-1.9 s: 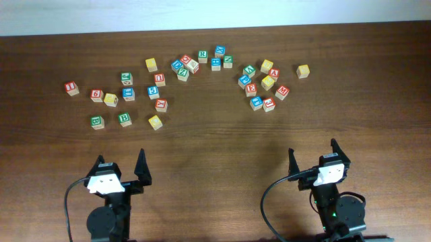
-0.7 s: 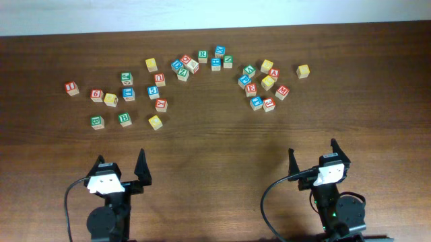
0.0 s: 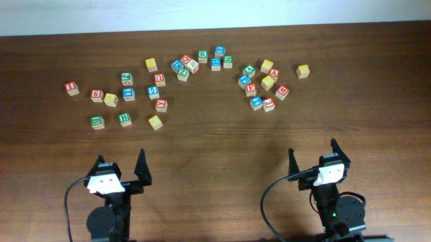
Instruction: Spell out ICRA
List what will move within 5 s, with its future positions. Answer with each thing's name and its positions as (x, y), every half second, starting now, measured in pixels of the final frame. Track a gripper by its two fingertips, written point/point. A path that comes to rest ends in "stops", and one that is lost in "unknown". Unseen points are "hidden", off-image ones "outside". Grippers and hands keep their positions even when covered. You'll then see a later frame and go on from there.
robot's left gripper: (103, 156)/(139, 151) (103, 156)/(139, 151) (103, 156)/(139, 151) (103, 156)/(139, 151) (103, 156)/(139, 151) (103, 156)/(139, 151) (103, 156)/(139, 151) (104, 156)/(139, 151) (99, 152)/(139, 152) (110, 130)/(146, 126) (128, 127)/(150, 122)

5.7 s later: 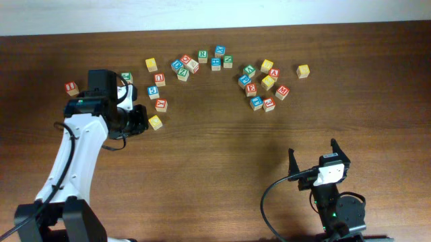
robot's left gripper: (145, 126)/(145, 126) (140, 95)/(140, 95) (139, 89)/(139, 89) (135, 97)/(146, 94) (143, 93)/(150, 90) (147, 90)/(152, 89) (141, 81)/(141, 81) (118, 87)/(119, 87) (104, 95)/(121, 90) (92, 94)/(108, 89) (78, 93)/(93, 86)

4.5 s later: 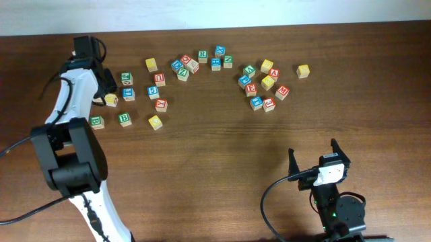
red letter I block: hidden hidden hidden (71, 88) (71, 88) hidden hidden hidden (75, 94) (92, 112) (108, 131)
robot's left gripper: (92, 94)/(108, 89) (78, 93)/(93, 86) (67, 93)/(67, 93) (46, 89)/(73, 73) (56, 100)/(83, 85) (62, 95)/(77, 86) (65, 89)/(73, 84) (68, 89)/(72, 86) (60, 85)/(65, 82) (47, 91)/(53, 87) (104, 127)/(110, 124)

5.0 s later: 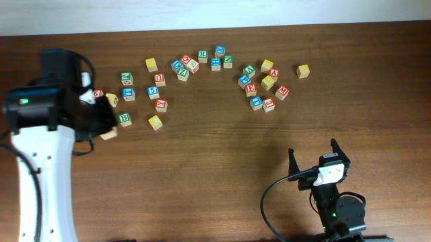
red letter I block: (108, 131) (132, 143) (157, 155) (172, 165) (171, 167) hidden hidden hidden hidden hidden hidden
robot's left gripper: (104, 127)/(110, 124) (152, 143)/(159, 142) (168, 155)/(174, 155) (169, 161)/(175, 161) (166, 162)/(172, 162) (160, 158)/(166, 158) (160, 156)/(165, 156) (159, 156)/(165, 156) (159, 158)/(164, 158) (161, 157)/(166, 157) (158, 158)/(169, 157)

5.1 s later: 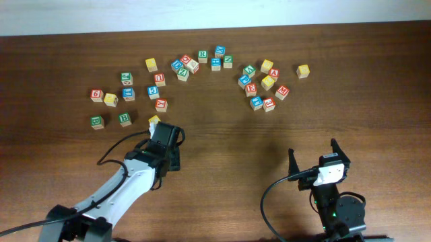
robot's left gripper: (157, 158)/(170, 157) (156, 158)/(171, 157) (155, 158)/(172, 157) (154, 158)/(173, 157) (154, 158)/(173, 157) (153, 158)/(174, 156) (153, 158)/(175, 156) (152, 158)/(175, 156) (152, 158)/(175, 156) (150, 158)/(177, 156) (148, 158)/(179, 156)

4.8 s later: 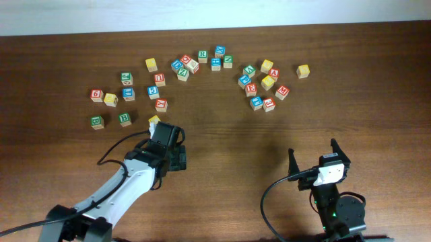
robot's left gripper: (149, 158)/(178, 156) (148, 158)/(179, 156) (145, 161)/(174, 159) (157, 161)/(169, 161) (158, 159)/(166, 158) (150, 156)/(157, 156) (148, 156)/(162, 156) (139, 128)/(166, 126) (89, 137)/(125, 124) stops

